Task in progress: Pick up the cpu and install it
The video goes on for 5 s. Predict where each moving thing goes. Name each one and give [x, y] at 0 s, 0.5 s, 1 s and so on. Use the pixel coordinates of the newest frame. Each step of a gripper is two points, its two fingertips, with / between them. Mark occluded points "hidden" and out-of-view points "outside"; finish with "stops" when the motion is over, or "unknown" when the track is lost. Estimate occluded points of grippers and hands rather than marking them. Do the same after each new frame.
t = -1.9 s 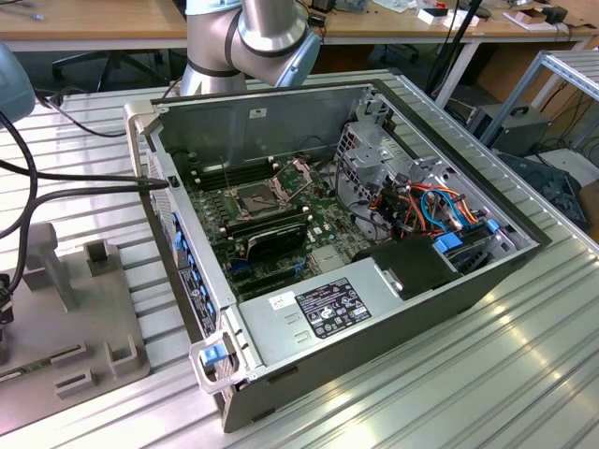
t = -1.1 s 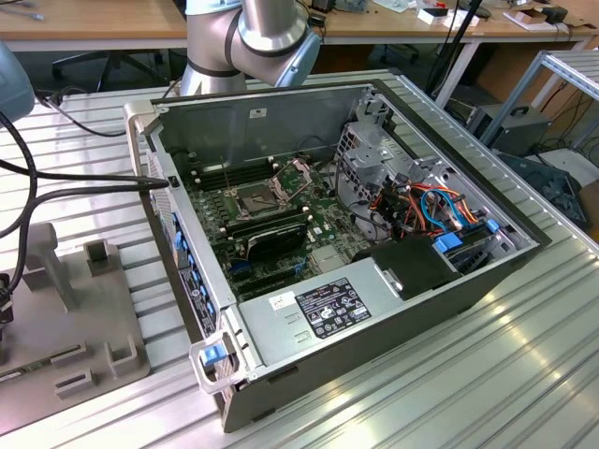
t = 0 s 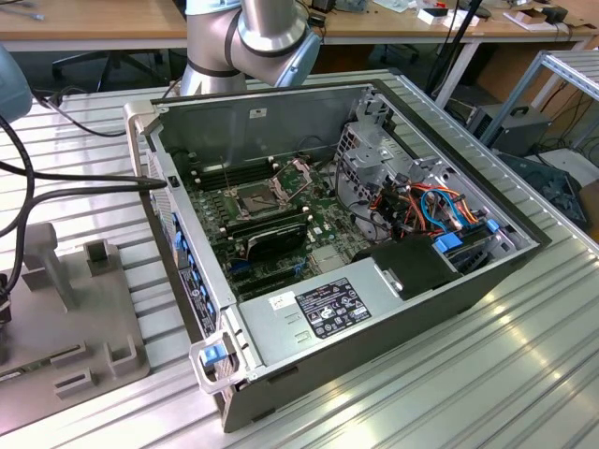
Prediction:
gripper: outside [0, 336]/outside [0, 336]/outside outside outside outside outside outside outside outside outside

